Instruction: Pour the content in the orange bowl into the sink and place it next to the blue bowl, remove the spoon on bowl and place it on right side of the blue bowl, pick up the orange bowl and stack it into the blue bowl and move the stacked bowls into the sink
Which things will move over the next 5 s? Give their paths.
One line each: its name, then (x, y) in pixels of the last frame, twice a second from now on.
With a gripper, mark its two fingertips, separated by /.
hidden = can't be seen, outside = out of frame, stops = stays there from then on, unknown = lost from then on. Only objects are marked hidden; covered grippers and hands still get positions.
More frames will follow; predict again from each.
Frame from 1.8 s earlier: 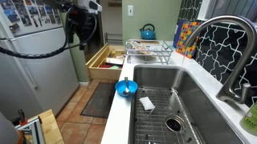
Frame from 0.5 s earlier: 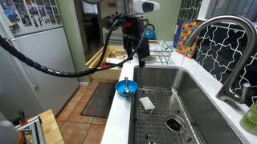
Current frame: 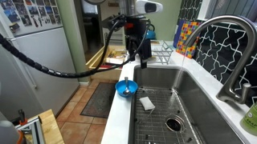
orange bowl: hidden hidden hidden hidden hidden hidden hidden hidden hidden (205, 142) (199, 133)
gripper: (144, 68)/(134, 62) (164, 102)/(150, 89) (172, 120)/(157, 104) (181, 120)/(163, 107) outside/(173, 132) outside/(179, 135) outside/(186, 137) outside outside (199, 141)/(198, 141) (193, 128)/(193, 128)

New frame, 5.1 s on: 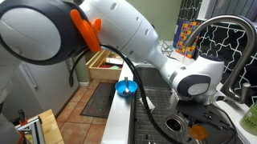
orange bowl: (198, 132) (170, 117) (163, 109) (157, 101) (154, 90) (158, 78) (159, 77) (159, 78) (159, 80) (157, 81) (156, 83)
gripper: (191, 127)/(191, 127) (165, 113)/(165, 112) (152, 97)/(151, 97) (153, 94)/(153, 93) (153, 85)/(153, 85) (158, 72)/(158, 71) (164, 69)/(164, 69) (165, 70)/(165, 69) (160, 75)/(160, 74) (156, 80)/(155, 79) (155, 78)/(155, 77)

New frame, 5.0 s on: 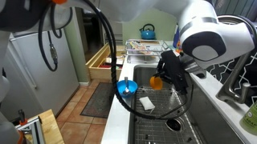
orange bowl: (156, 83) (140, 71) (129, 67) (127, 67) (128, 68) (128, 71) (126, 71) stops
gripper: (155, 78)/(155, 77) (138, 65)/(137, 65) (125, 64)/(124, 64) (124, 64)/(123, 64) (124, 66)/(124, 65) (124, 69)/(124, 69) (125, 67)/(119, 66) (130, 64)/(116, 63) (133, 71)/(117, 69) (135, 74)/(119, 73) (132, 81)/(119, 80)

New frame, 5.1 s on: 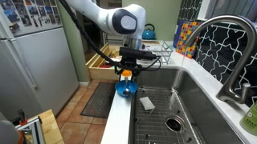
metal spoon: (126, 87) (126, 87) (126, 86) (125, 85) (125, 86) (123, 99) (116, 118) (116, 124) stops
gripper: (131, 83)/(120, 82) (133, 84)/(120, 83) (128, 86)/(125, 86) (128, 86)/(126, 86) (125, 84)/(123, 84) (123, 96)/(121, 96) (118, 111)/(116, 111) (119, 116)/(117, 116) (119, 118)/(117, 118) (131, 106)/(116, 106) (136, 67)/(118, 67)

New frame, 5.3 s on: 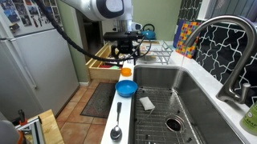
orange bowl: (126, 72) (127, 72) (127, 71) (128, 70) (128, 69) (127, 73) (126, 77) (126, 85) (128, 88) stops
gripper: (135, 65)/(120, 64) (137, 68)/(125, 66) (134, 72)/(129, 71) (134, 70)/(134, 69) (133, 67)/(133, 67) (131, 66)/(131, 66) (134, 76)/(133, 76) (134, 83)/(134, 83) (137, 83)/(130, 82) (145, 86)/(128, 84) (142, 91)/(130, 90)

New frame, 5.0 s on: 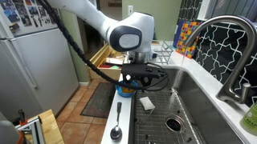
orange bowl: (128, 88) (127, 89) (132, 92) (136, 94) (139, 95) (149, 105) (162, 122) (167, 129) (168, 130) (169, 131) (169, 133)
blue bowl: (127, 88) (127, 90) (131, 93) (134, 94) (137, 96) (146, 106) (159, 122) (165, 129) (166, 130) stops
gripper: (142, 91)/(130, 90) (137, 93)/(134, 93) (142, 95)/(140, 95) (151, 101)/(149, 100) (150, 100)/(149, 99) (158, 103)/(156, 102) (173, 132)/(172, 131) (172, 140)/(171, 139) (171, 140)/(170, 139) (173, 141)/(172, 140) (180, 142)/(173, 131)

